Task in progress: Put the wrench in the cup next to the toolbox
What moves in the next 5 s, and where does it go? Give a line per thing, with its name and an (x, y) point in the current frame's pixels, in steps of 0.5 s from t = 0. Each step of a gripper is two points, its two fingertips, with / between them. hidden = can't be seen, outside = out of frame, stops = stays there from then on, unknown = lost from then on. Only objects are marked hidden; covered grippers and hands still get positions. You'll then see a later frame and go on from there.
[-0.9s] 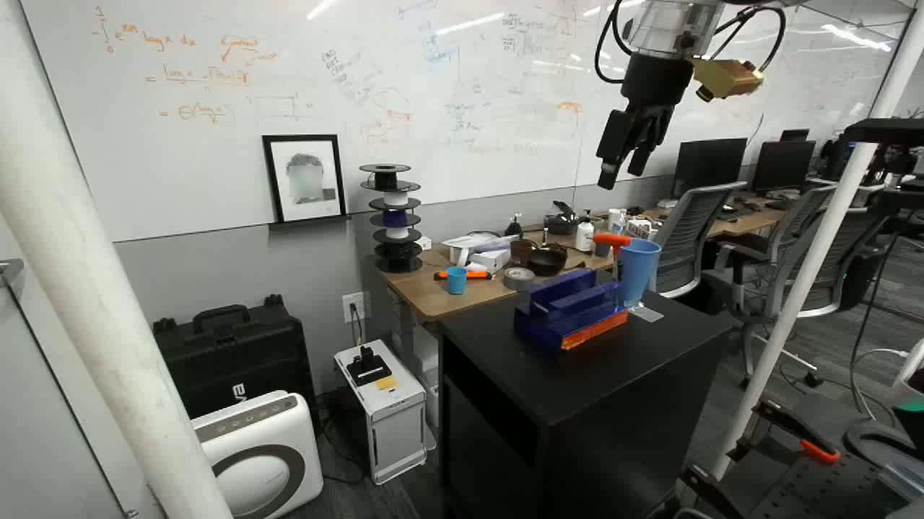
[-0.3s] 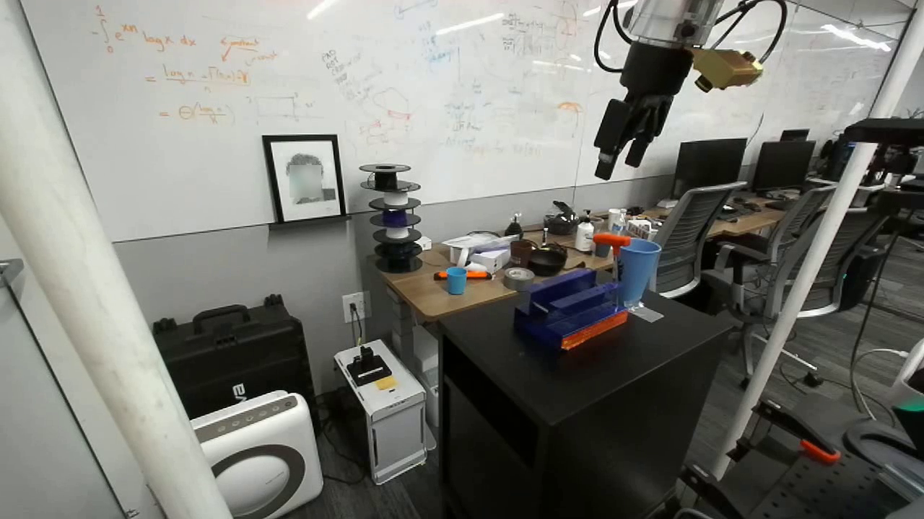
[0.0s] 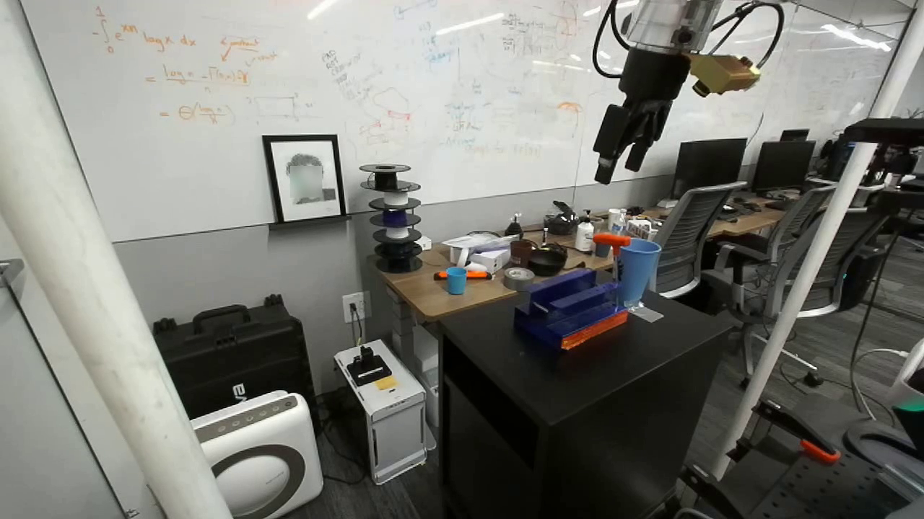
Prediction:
orange T-handle wrench: (614, 258) (614, 258) (614, 258) (614, 258) (615, 258) (617, 251) (634, 222) (651, 194) (653, 179) (634, 201) (614, 247)
black robot gripper: (602, 183)/(632, 170) (616, 222)/(648, 211) (624, 248)/(660, 236) (614, 249)/(645, 242) (615, 252)/(629, 247) (614, 244)/(623, 241) (631, 217)/(640, 213) (649, 190)/(656, 186) (652, 175)/(660, 172) (634, 182)/(647, 178) (610, 194)/(635, 188)

